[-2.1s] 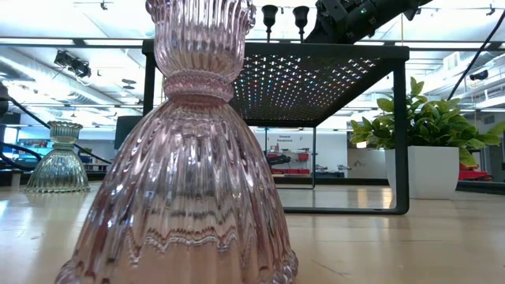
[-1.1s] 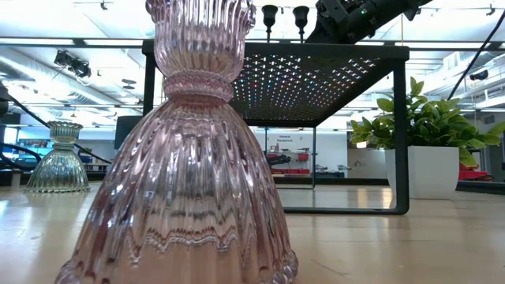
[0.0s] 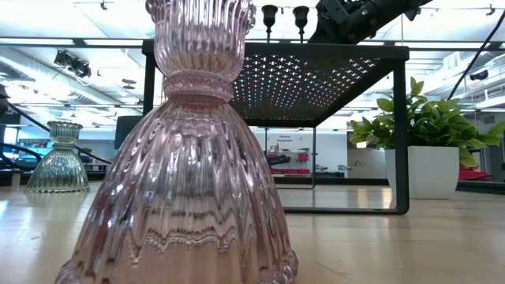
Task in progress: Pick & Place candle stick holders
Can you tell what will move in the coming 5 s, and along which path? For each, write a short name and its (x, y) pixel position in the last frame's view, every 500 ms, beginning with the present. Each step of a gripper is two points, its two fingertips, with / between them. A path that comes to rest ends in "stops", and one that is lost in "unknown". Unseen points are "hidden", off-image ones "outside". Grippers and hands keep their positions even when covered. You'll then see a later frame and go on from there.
green ribbed glass candlestick holder: (59, 158) (59, 158) (60, 158) (63, 158) (66, 158) (77, 158) (89, 158) (101, 158) (103, 147) (111, 50) hidden
robot's left gripper: (200, 39)/(201, 29) (106, 46)/(106, 36) (70, 75)/(68, 67) (48, 131)/(44, 126) (62, 146)/(57, 143) (75, 148)/(72, 145) (96, 156)/(93, 151) (109, 144)/(108, 141) (115, 132)/(115, 127) (126, 33)/(121, 18) outside

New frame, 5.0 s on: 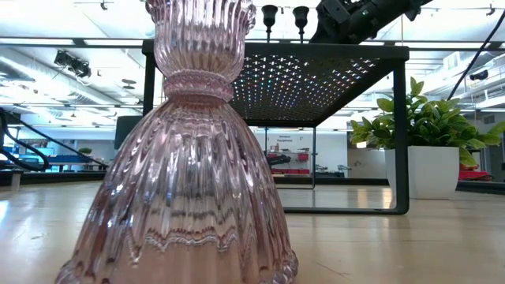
robot's left gripper: outside outside outside outside (217, 7)/outside (211, 19)/outside outside outside stops
robot's right gripper: (296, 60)/(302, 72) (302, 68)/(308, 80) (307, 69)/(311, 82) (307, 66)/(311, 80) (308, 67)/(311, 81) (308, 67)/(311, 80) (315, 52)/(317, 69) outside outside outside outside

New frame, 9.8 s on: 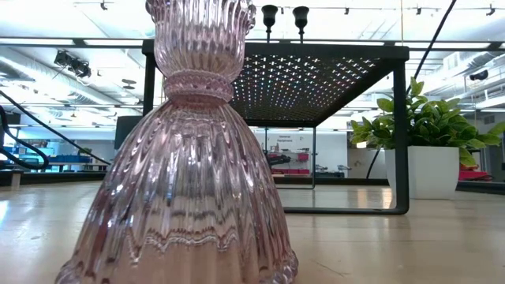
pink ribbed glass candlestick holder: hidden (310, 0) (284, 8) (283, 10) (282, 13) (281, 13) (290, 12) (297, 11) stops
robot's right gripper: outside outside outside/(249, 13) (235, 18)/(243, 34) (234, 19)/(242, 35) (227, 13)/(239, 33) outside/(238, 12) outside outside outside outside

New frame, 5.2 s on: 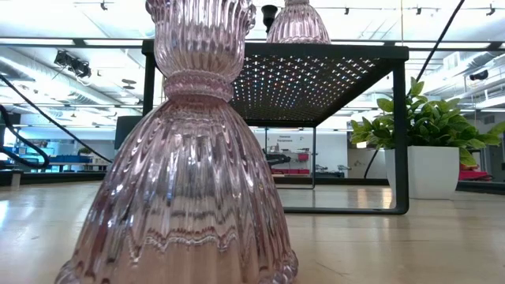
pink ribbed glass candlestick holder: (185, 148) (185, 148) (185, 148) (193, 148) (206, 148) (248, 148) (388, 164) (503, 189) stops
robot's left gripper: outside outside (125, 64)/outside (196, 92)/(177, 25) (230, 131)/(233, 94) (231, 113)/(228, 98) (226, 108)/(226, 108) (241, 89)/(239, 75) (241, 88)/(240, 75) (241, 88)/(239, 74) (238, 88)/(235, 74)

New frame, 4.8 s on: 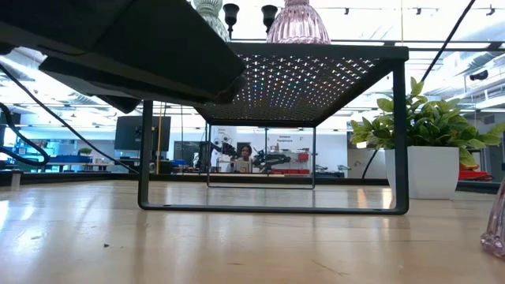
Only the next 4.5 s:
pink ribbed glass candlestick holder: (503, 189) (503, 189) hidden hidden hidden hidden (388, 2) (360, 8) (357, 10) (346, 15)
pink ribbed glass candlestick holder: (297, 11) (297, 11) (297, 11) (297, 11) (297, 11) (297, 11) (297, 11) (285, 14) (282, 15) (276, 17)
robot's left gripper: (238, 87)/(236, 73) (234, 89)/(231, 74) (233, 91)/(230, 76) (227, 90)/(221, 74) (226, 90)/(221, 74) (226, 90)/(221, 75) (226, 91)/(221, 75) (224, 93)/(218, 78) (222, 92)/(216, 77) (220, 92)/(214, 76)
robot's right gripper: outside outside outside outside/(494, 135) outside outside outside outside/(333, 9) (331, 9)/(331, 24) (323, 26)/(324, 38)

